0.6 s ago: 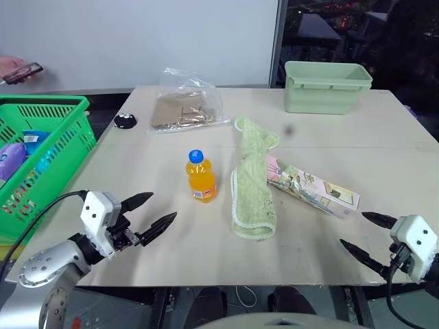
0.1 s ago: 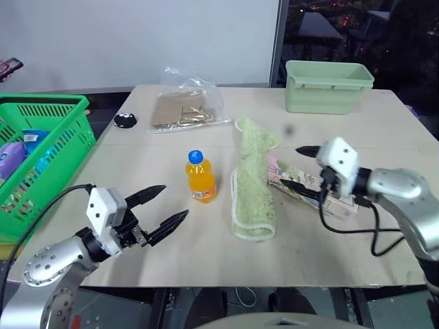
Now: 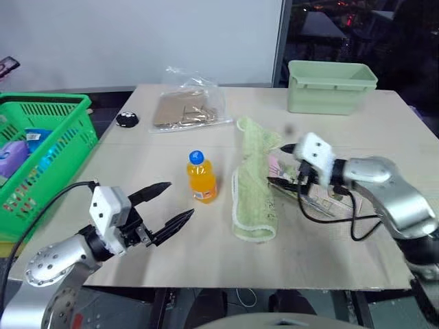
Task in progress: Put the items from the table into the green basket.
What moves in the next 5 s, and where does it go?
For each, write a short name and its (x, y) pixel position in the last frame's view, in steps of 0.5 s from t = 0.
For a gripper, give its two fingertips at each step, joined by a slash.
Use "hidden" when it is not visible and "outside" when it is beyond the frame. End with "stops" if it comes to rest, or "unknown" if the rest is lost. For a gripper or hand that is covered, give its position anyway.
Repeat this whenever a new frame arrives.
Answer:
light green towel: (254, 181) (256, 178) (257, 175) (351, 105) (387, 116) (382, 133) (377, 150) (336, 139) (308, 130) (302, 129) (300, 128)
long pink printed package: (309, 187) (311, 188) (314, 190) (312, 188) (307, 186) (299, 184) (292, 182) (260, 179) (239, 178) (234, 179) (230, 158)
orange juice bottle with blue cap: (202, 178) (206, 176) (211, 175) (207, 176) (201, 178) (196, 180) (190, 182) (145, 195) (114, 206) (108, 211) (109, 214)
left gripper: (171, 183)/(195, 209) (171, 180)/(196, 205) (170, 178)/(198, 201) (174, 175)/(199, 200) (193, 171)/(214, 200) (224, 165)/(237, 198) (255, 158)/(260, 196) (266, 161)/(266, 191) (260, 163)/(260, 188) (254, 166)/(254, 187) (248, 144)/(249, 164)
right gripper: (280, 148)/(266, 178) (264, 144)/(255, 163) (248, 141)/(245, 149) (367, 73)/(364, 86) (398, 97)/(392, 113) (379, 129)/(365, 150) (360, 161)/(337, 188) (357, 185)/(330, 212) (354, 189)/(326, 216) (347, 186)/(320, 212) (338, 175)/(312, 201)

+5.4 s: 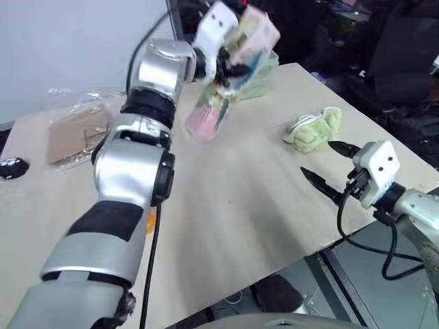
light green towel: (313, 130) (366, 142) (406, 170) (409, 173) (394, 162) (399, 164) (398, 163) (388, 158) (396, 163) (403, 171) (405, 171)
long pink printed package: (232, 74) (56, 17) hidden hidden (24, 113) (32, 117) (30, 117) (22, 120) (31, 115) (43, 108) (42, 106)
orange juice bottle with blue cap: (134, 209) (167, 188) (209, 172) (211, 172) (196, 175) (200, 175) (199, 175) (196, 175) (54, 78) (15, 108) (12, 171)
left gripper: (241, 48)/(251, 69) outside outside outside (106, 102)/(130, 114) (162, 143)/(182, 162) (184, 159)/(202, 180) (200, 161)/(215, 178) (45, 66)/(74, 65) (11, 92)/(34, 96) (46, 110)/(73, 117)
right gripper: (328, 143)/(300, 167) (269, 100)/(244, 127) (217, 112)/(202, 157) (224, 120)/(210, 163) (247, 126)/(232, 163) (256, 130)/(240, 166) (260, 131)/(244, 166) (262, 132)/(246, 167) (230, 129)/(216, 171) (220, 129)/(207, 173) (235, 131)/(220, 169)

